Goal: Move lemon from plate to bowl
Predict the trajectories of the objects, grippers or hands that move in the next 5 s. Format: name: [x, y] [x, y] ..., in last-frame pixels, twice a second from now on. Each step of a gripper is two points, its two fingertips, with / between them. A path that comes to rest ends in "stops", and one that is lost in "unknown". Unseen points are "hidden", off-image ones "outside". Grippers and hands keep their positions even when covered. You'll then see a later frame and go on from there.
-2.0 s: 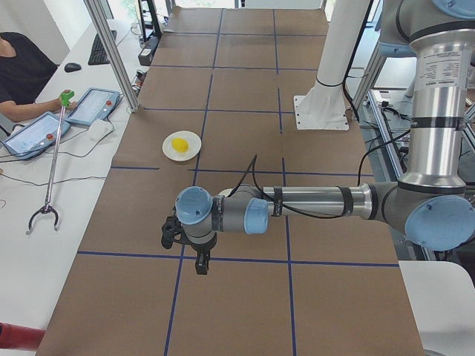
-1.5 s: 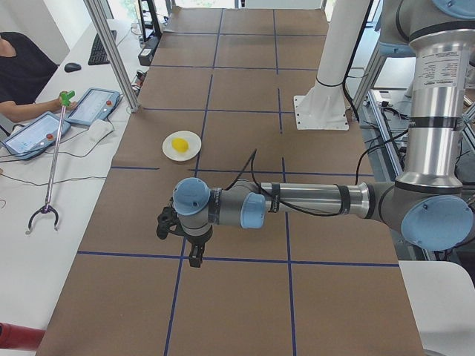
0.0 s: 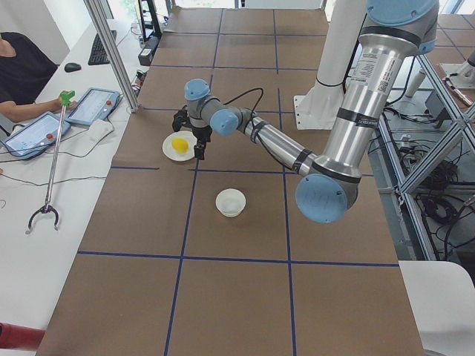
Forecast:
yellow lemon: [180, 145] [180, 145] [180, 145] [179, 145] [179, 144] [178, 144] [182, 146] [194, 154] [206, 163] [214, 178] [223, 193]
black robot gripper: [199, 159]/[200, 154] [190, 156]/[192, 150] [182, 153]/[183, 147] [176, 151]/[177, 145] [176, 151]/[177, 145] [175, 151]/[177, 145] [180, 154]/[181, 147] [193, 163]/[194, 155] [205, 173]/[206, 164] [215, 188]/[216, 180] [224, 204]/[225, 195]

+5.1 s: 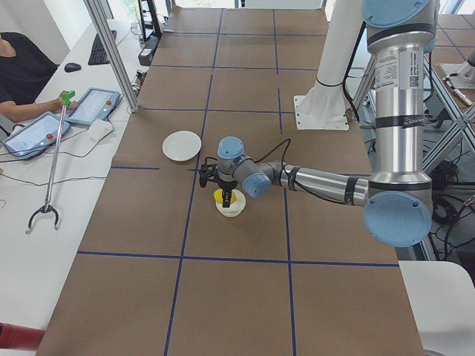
black robot gripper: [226, 208]/[227, 199] [226, 209]/[227, 199] [217, 205]/[218, 196] [207, 200]/[209, 193] [189, 216]/[192, 209] [185, 252]/[188, 245] [189, 271]/[192, 264] [194, 276]/[196, 269] [199, 281]/[201, 275] stops

